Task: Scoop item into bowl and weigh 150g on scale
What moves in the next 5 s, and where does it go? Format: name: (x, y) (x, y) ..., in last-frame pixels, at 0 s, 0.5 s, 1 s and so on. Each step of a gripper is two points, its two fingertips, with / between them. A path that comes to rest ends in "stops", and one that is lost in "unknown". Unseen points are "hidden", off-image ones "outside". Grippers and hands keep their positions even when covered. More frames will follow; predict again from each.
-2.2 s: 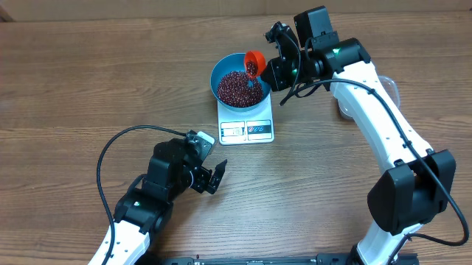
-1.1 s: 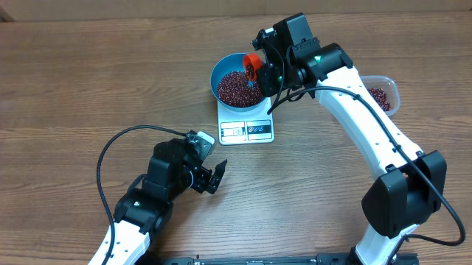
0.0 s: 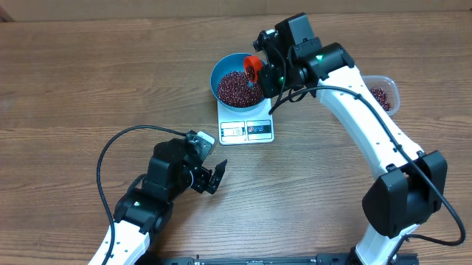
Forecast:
red scoop with blue handle: (256, 68) (256, 69) (256, 70) (259, 69) (270, 69) (296, 66) (370, 70) (396, 79) hidden hidden hidden
robot's right gripper: (262, 82)/(262, 82) (262, 84)/(262, 84) (259, 84)/(259, 84) (269, 80)/(269, 80) (269, 80)/(269, 80) (307, 78)/(307, 78) (381, 82)/(381, 82) (396, 94)/(396, 94) (389, 96)/(389, 96) (386, 93)/(386, 93) (386, 92)/(386, 92)

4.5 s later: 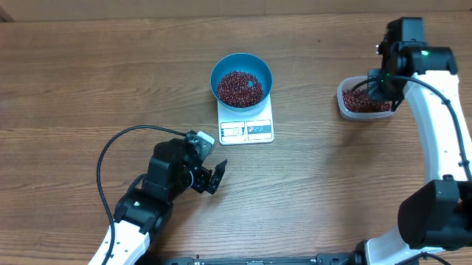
red scoop with blue handle: hidden hidden hidden (355, 97) (353, 103) stops
robot's right gripper: (386, 93)/(386, 93) (386, 92)/(386, 92) (367, 91)/(367, 91) (351, 96)/(351, 96) (354, 100)/(358, 103) (348, 99)/(364, 117) (359, 99)/(382, 121) (371, 123)/(404, 151) (384, 122)/(419, 151) (386, 120)/(420, 142) (373, 128)/(404, 141)

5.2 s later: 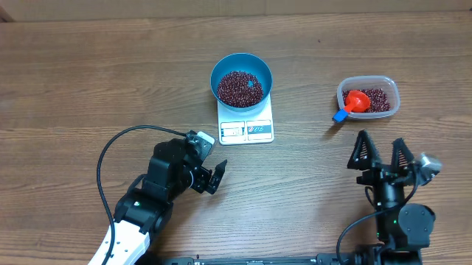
robot's left gripper: (194, 144)/(225, 163) (194, 144)/(225, 163) (194, 144)/(225, 163) (194, 144)/(225, 163) (193, 145)/(224, 164) (159, 135)/(197, 148) (124, 140)/(167, 145) (125, 150)/(167, 153) (127, 153)/(167, 156) stops
robot's right gripper: (363, 133)/(395, 141) (356, 142)/(387, 149) stops

